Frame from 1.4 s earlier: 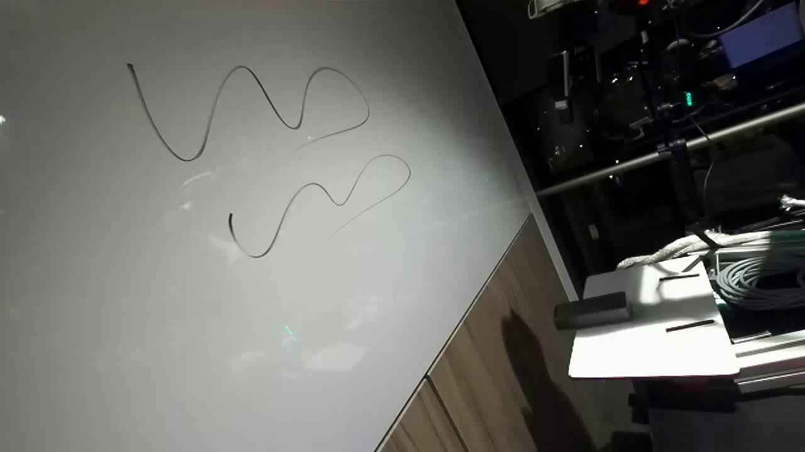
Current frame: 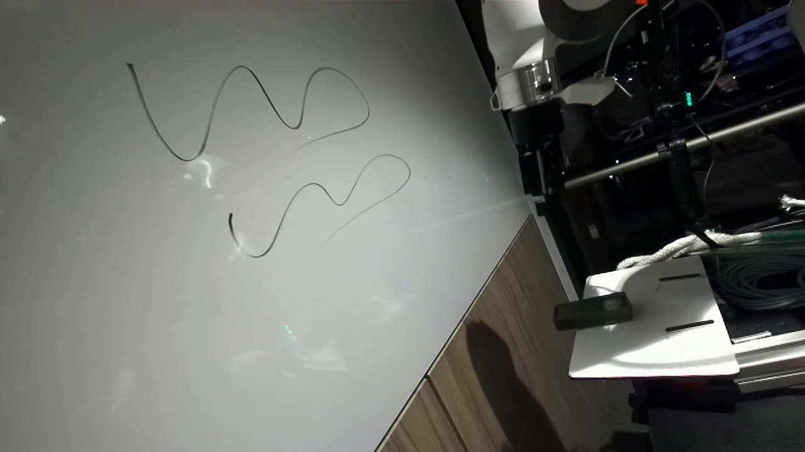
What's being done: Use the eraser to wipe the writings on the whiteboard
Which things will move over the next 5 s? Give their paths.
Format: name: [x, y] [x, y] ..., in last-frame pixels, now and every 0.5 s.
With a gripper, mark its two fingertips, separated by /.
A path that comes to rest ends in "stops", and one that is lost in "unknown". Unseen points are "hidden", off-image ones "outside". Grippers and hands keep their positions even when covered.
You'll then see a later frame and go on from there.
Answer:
black whiteboard eraser: [592, 311] [592, 311] [592, 311] [592, 311] [592, 311] [592, 311] [587, 312] [558, 300] [470, 226] [364, 165] [256, 106]
gripper: [558, 194]/[546, 212] [569, 238]/[559, 261] [588, 274]/[583, 301] [601, 287]/[600, 315] [601, 296]/[605, 322] [595, 294]/[602, 325] [595, 304]/[599, 323] [568, 293]/[568, 313] [487, 226]/[483, 243] [353, 92]/[336, 99] [242, 21]/[213, 20]

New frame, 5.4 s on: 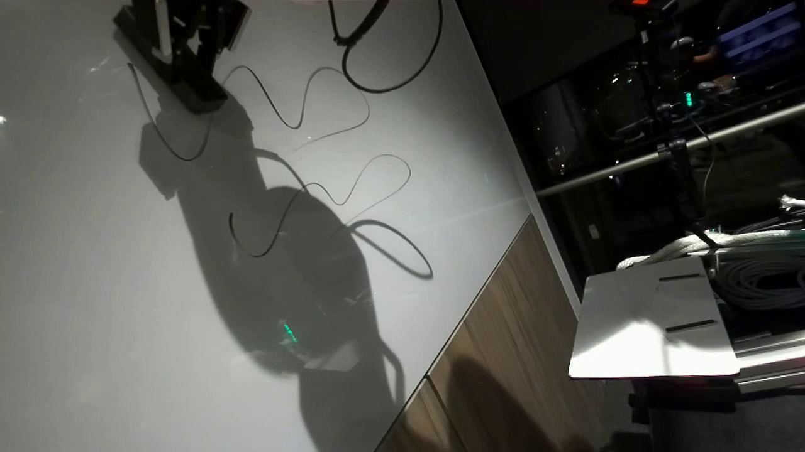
black whiteboard eraser: [170, 59] [140, 100] [196, 99] [254, 97] [336, 82] [391, 78] [362, 79] [365, 90] [374, 103] [345, 116] [280, 153]
gripper: [200, 74]/[168, 78] [168, 121]/[132, 133] [184, 140]/[151, 155] [276, 103]/[256, 116] [351, 84]/[336, 95] [404, 83]/[390, 90] [369, 85]/[354, 90] [385, 102]/[374, 110] [382, 108]/[373, 118] [361, 119]/[350, 129] [299, 145]/[284, 158]

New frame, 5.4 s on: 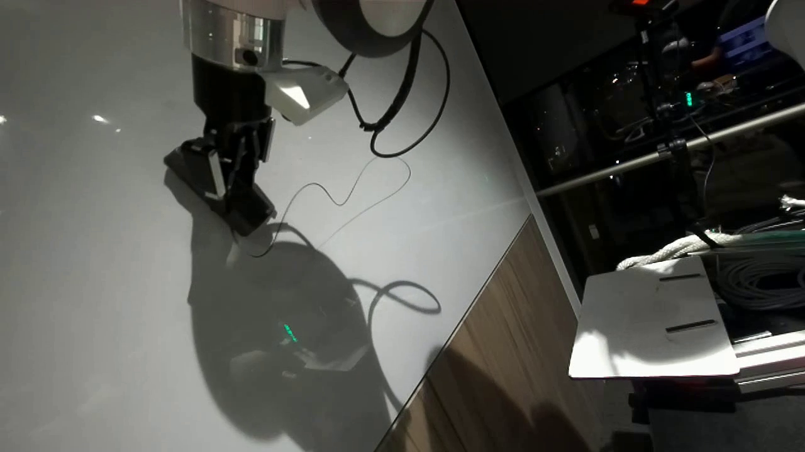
black whiteboard eraser: [220, 187] [208, 237] [277, 215] [355, 184] [398, 166] [410, 160] [419, 156] [408, 164] [384, 192] [343, 235] [278, 274]
gripper: [242, 192]/[221, 210] [231, 242]/[208, 266] [298, 215]/[285, 234] [370, 187]/[360, 202] [426, 155]/[416, 167] [438, 147]/[428, 158] [426, 158]/[416, 168] [415, 160]/[405, 170] [397, 193]/[387, 205] [357, 240]/[344, 257] [299, 273]/[281, 296]

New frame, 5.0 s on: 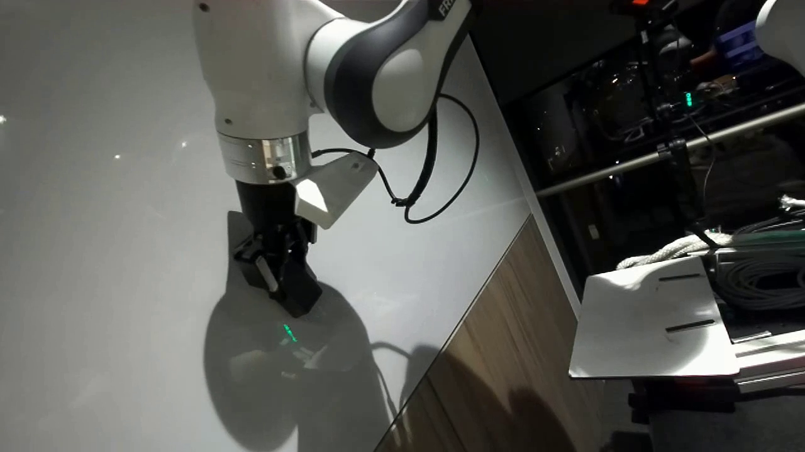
black whiteboard eraser: [278, 274] [251, 245] [308, 189] [419, 181] [538, 207] [579, 236] [588, 258] [593, 273] [599, 289] [601, 294] [600, 295]
gripper: [299, 273]/[281, 296] [272, 244]/[252, 266] [318, 186]/[302, 201] [432, 182]/[422, 195] [560, 199]/[556, 213] [597, 232]/[596, 246] [603, 263]/[605, 278] [609, 282]/[612, 298] [611, 291]/[613, 307] stops

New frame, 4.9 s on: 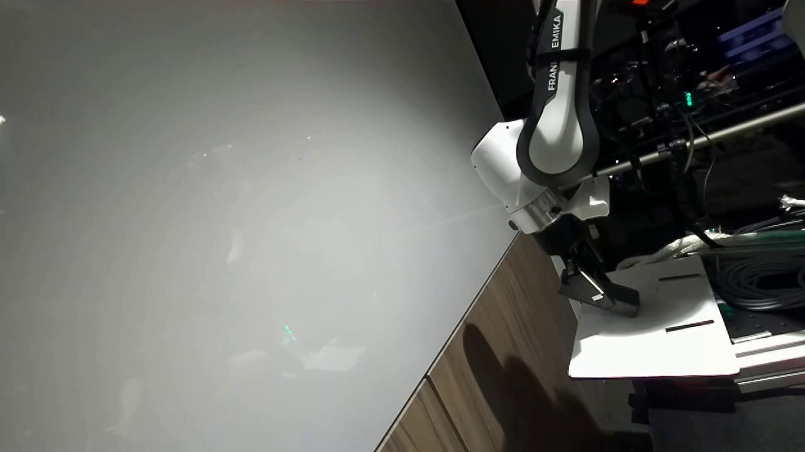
gripper: [608, 289]/[609, 306] [611, 288]/[612, 305] [617, 286]/[618, 310] [623, 287]/[626, 316] [621, 292]/[626, 322] [618, 291]/[622, 322] [577, 258]/[579, 289] [557, 223]/[553, 247] [562, 208]/[559, 230] stops

